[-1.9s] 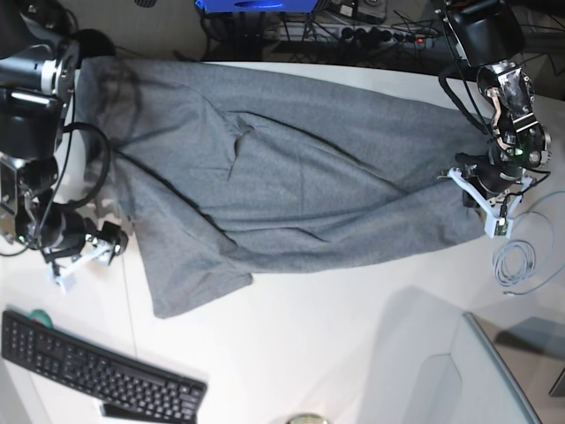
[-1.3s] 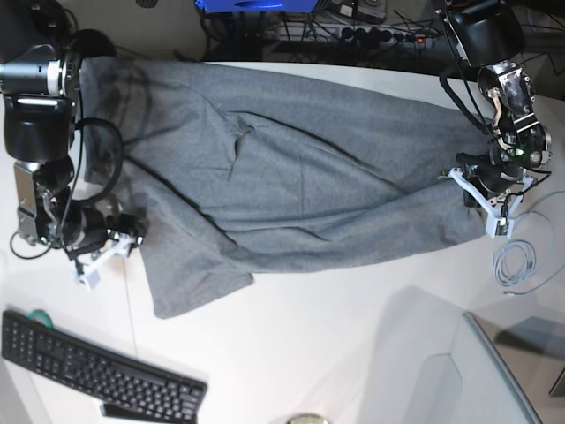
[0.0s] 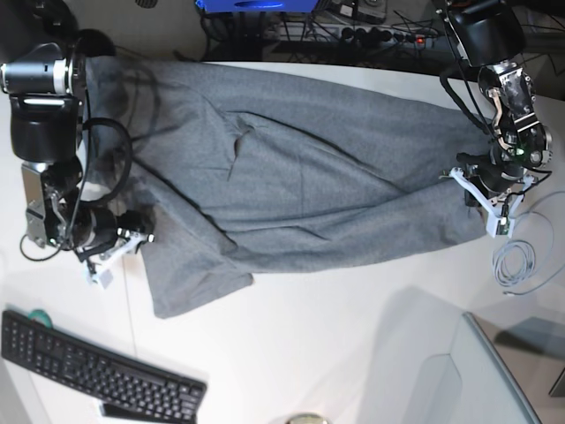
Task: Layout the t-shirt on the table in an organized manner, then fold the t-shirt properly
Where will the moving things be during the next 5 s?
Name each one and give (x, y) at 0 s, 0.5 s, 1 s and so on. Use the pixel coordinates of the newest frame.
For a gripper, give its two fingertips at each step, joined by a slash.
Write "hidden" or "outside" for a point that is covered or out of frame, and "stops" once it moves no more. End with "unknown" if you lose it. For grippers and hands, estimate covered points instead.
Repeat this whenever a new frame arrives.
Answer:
robot's left gripper: (471, 202)/(470, 202) (471, 202)/(470, 202) (469, 196)/(467, 195) (486, 191)/(451, 189) (510, 207)/(479, 219) (496, 206)/(469, 223) (495, 221)/(470, 240) (480, 230)/(459, 246) (476, 234)/(474, 236) (472, 276)/(471, 277) (467, 310)/(466, 311)
robot's right gripper: (147, 239)/(132, 234) (140, 231)/(139, 231) (146, 240)/(145, 240) (144, 238)/(144, 237) (145, 237)/(144, 237) (143, 237)/(142, 237) (143, 237)/(142, 237) (143, 238)/(142, 238) (143, 238)/(142, 238) (120, 274)/(120, 274) (107, 295)/(106, 295)

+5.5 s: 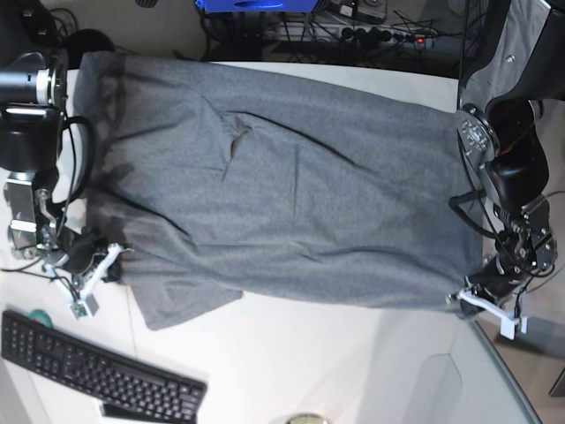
grey t-shirt: (267, 186) (265, 185) (264, 184) (265, 182) (265, 174) (266, 165) (267, 160) (268, 155) stops
robot's left gripper: (468, 310)/(467, 310) (456, 255)/(455, 255) (477, 292)/(476, 292) (473, 270)/(472, 270) (472, 256)/(471, 257) (472, 251)/(471, 251) (481, 253)/(480, 253) (481, 252)/(480, 252) (480, 243)/(479, 243) (485, 232)/(484, 232) (471, 212)/(471, 212)
robot's right gripper: (116, 282)/(115, 282) (112, 274)/(111, 274) (111, 320)/(110, 320) (129, 290)/(129, 290) (102, 255)/(101, 256) (108, 219)/(107, 219) (116, 201)/(115, 201) (113, 180)/(112, 180) (121, 188)/(120, 188) (122, 181)/(121, 181) (123, 176)/(122, 177)

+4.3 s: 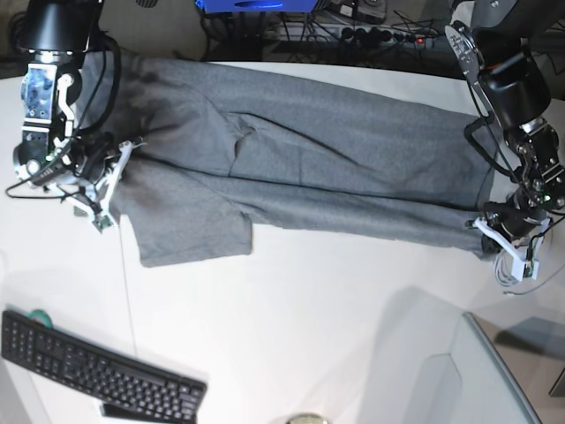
robot's left gripper: (488, 249)/(487, 249) (483, 220)/(482, 220) (467, 205)/(466, 205) (467, 196)/(467, 196) (505, 213)/(471, 209) outside/(545, 143) outside/(555, 129) outside/(555, 130) outside/(543, 138) outside/(542, 143) (548, 141)/(516, 149)
robot's right gripper: (121, 180)/(120, 181) (123, 177)/(122, 177) (123, 175)/(122, 176) (123, 174)/(122, 175) (136, 203)/(97, 219) (162, 254)/(128, 260) (167, 260)/(146, 260) (151, 248)/(150, 248) (148, 183)/(147, 183) (160, 127)/(159, 127) (162, 115)/(161, 116)

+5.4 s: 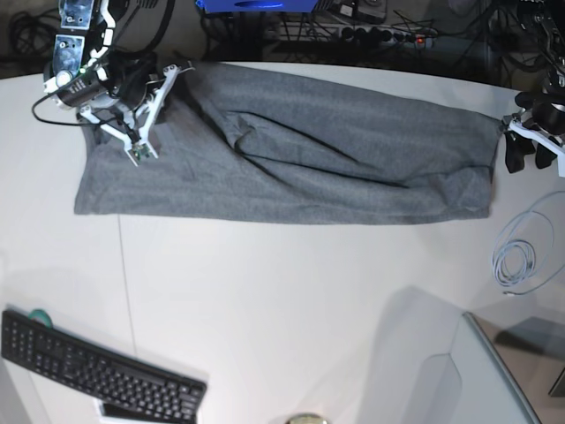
grey t-shirt: (274, 148) (274, 148) (274, 148) (273, 146) (273, 146) (273, 146) (273, 146) (273, 146) (291, 147) (333, 146) (317, 147)
robot's left gripper: (537, 165)/(512, 168) (471, 191)/(471, 191) (483, 174)/(483, 174) (506, 182)/(506, 182) (550, 174)/(550, 174) (546, 166)/(513, 178) (508, 172)/(476, 183) (486, 171)/(471, 175) (507, 178)/(505, 179) (530, 153)/(527, 154) (439, 174)/(435, 173)
robot's right gripper: (163, 111)/(161, 111) (163, 114)/(161, 115) (155, 115)/(154, 115) (156, 106)/(155, 106) (171, 106)/(132, 121) (176, 132)/(135, 147) stops

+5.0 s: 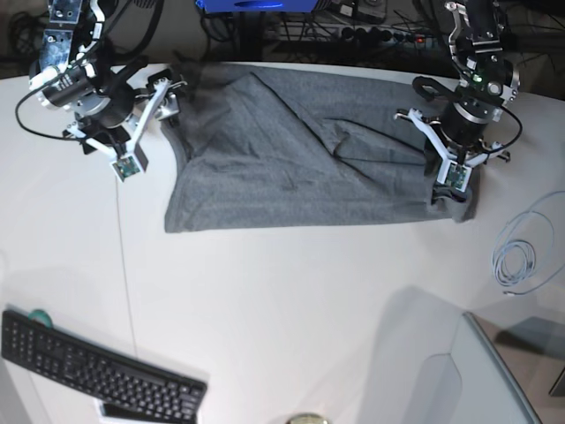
robot's left gripper: (435, 175)/(431, 173) (392, 171)/(388, 169) (386, 161)/(382, 159) (386, 168)/(382, 166) (379, 171)/(367, 164) (391, 199)/(350, 173) (378, 203)/(378, 203) (366, 216)/(365, 216) (534, 144)/(534, 144) (516, 137)/(515, 138) (489, 148)/(489, 148)
robot's right gripper: (174, 131)/(133, 146) (174, 131)/(133, 146) (174, 135)/(133, 150) (174, 135)/(133, 151) (175, 136)/(134, 151) (175, 135)/(134, 151) (177, 132)/(137, 147) (177, 137)/(136, 152) (185, 184)/(143, 185) (186, 159)/(152, 150) (217, 173)/(186, 164)

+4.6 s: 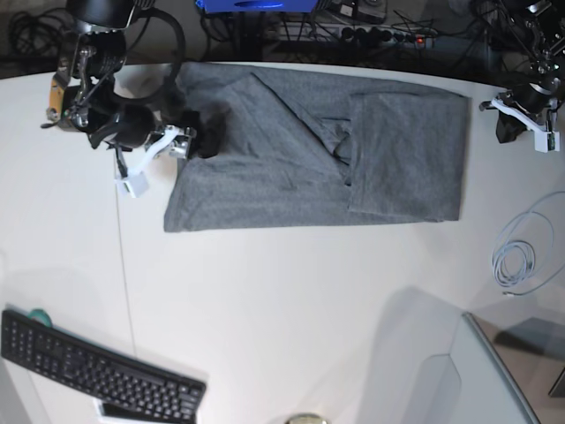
grey t-shirt: (313, 147) (313, 147) (313, 147) (300, 158) (307, 165) (331, 166) (343, 168) (347, 172) stops
robot's left gripper: (502, 141)/(502, 141) (476, 152)/(475, 152) (461, 163)/(460, 163) (429, 168)/(428, 168) (402, 175)/(402, 175) (402, 174)/(402, 174) (402, 174)/(402, 174) (402, 174)/(402, 174) (405, 171)/(405, 170) (500, 133)/(500, 133) (538, 124)/(538, 124)
robot's right gripper: (207, 157)/(172, 151) (219, 177)/(189, 168) (220, 165)/(202, 160) (195, 176)/(193, 175) (263, 188)/(261, 188) (328, 206)/(326, 206) (347, 202)/(345, 202) (367, 208)/(365, 208) (355, 204)/(352, 204) (373, 202)/(353, 207) (393, 183)/(371, 191)

